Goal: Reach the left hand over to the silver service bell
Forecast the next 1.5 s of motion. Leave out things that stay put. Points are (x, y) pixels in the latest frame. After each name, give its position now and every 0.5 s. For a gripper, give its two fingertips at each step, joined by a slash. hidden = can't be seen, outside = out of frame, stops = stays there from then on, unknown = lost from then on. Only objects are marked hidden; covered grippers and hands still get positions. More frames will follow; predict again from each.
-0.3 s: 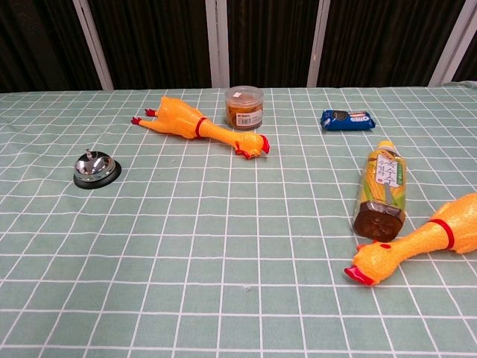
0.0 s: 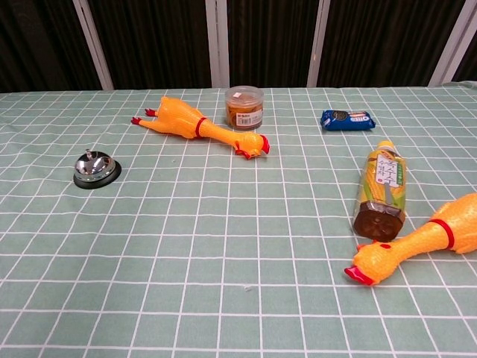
gripper: outside (35, 107)/(0, 160) (88, 128)/(51, 177) (103, 147)/(65, 196)

